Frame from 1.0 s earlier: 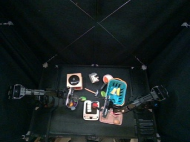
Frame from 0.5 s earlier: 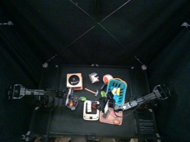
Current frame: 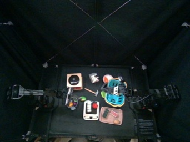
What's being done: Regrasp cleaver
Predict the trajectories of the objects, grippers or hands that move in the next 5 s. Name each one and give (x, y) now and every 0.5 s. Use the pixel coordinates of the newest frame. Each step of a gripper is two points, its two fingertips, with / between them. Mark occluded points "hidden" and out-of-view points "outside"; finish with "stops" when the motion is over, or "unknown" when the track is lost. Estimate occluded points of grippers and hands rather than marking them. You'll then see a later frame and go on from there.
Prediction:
toy cleaver with black handle: (83, 99) (83, 99) (83, 99) (83, 99) (84, 98) (85, 96) (86, 96) (87, 96) (87, 96) (86, 97) (86, 98)
robot's left gripper: (81, 98)/(80, 100) (81, 98)/(80, 100) (81, 98)/(80, 100) (81, 98)/(80, 100) (80, 95)/(80, 97) (79, 94)/(79, 96) (80, 95)/(80, 97) (80, 95)/(80, 97) (80, 95)/(80, 97) (80, 95)/(80, 97) (80, 97)/(80, 99)
robot's right gripper: (105, 88)/(108, 88) (101, 93)/(104, 87) (104, 103)/(103, 95) (99, 102)/(99, 95) (98, 101)/(98, 94) (98, 101)/(98, 94) (94, 100)/(94, 93) (92, 100)/(93, 93) (92, 100)/(93, 93) (92, 99)/(92, 94) (92, 98)/(92, 96)

